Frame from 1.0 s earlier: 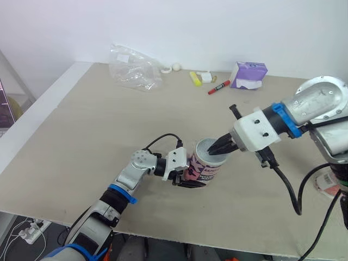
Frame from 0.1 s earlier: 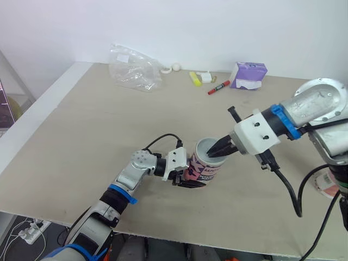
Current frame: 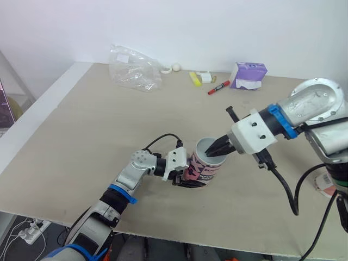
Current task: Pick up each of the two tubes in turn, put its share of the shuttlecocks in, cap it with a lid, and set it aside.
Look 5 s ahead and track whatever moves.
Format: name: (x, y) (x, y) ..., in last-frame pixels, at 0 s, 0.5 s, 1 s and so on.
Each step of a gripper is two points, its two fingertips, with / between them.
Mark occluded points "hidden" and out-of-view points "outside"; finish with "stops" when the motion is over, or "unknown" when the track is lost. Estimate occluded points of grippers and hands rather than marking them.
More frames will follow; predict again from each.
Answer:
pink shuttlecock tube: (204, 163) (205, 163) (206, 162) (204, 163) (204, 162) (200, 160) (200, 158) (198, 158) (193, 158) (189, 157) (204, 155)
white round lid: (211, 151) (212, 151) (213, 150) (212, 152) (209, 151) (203, 146) (204, 145) (203, 146) (197, 146) (191, 145) (207, 141)
left gripper: (206, 185)/(200, 160) (206, 184)/(200, 159) (206, 183)/(201, 159) (205, 184)/(200, 160) (206, 184)/(200, 159) (204, 182)/(197, 158) (193, 182)/(193, 157) (179, 188)/(180, 163) (172, 193)/(172, 166) (173, 190)/(172, 164) (176, 188)/(174, 161)
right gripper: (207, 156)/(205, 153) (207, 153)/(206, 150) (211, 148)/(209, 145) (208, 152)/(207, 148) (203, 148)/(202, 145) (238, 117)/(238, 114) (220, 170)/(225, 150) (196, 184)/(207, 162) (177, 177)/(194, 158) (170, 175)/(188, 157) (181, 169)/(201, 154)

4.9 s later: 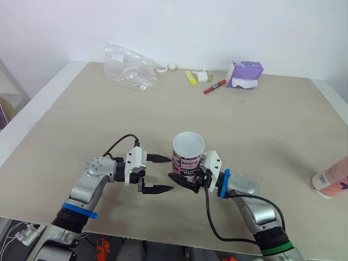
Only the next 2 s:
pink shuttlecock tube: (188, 157) (268, 144) (298, 146) (299, 146) (297, 148)
white round lid: (189, 144) (281, 126) (315, 130) (316, 130) (314, 132)
left gripper: (175, 188)/(172, 160) (182, 190)/(180, 162) (186, 187)/(184, 159) stops
right gripper: (167, 174)/(185, 157) (237, 150)/(263, 142) (268, 147)/(291, 144) (269, 146)/(294, 144) (264, 152)/(294, 148)

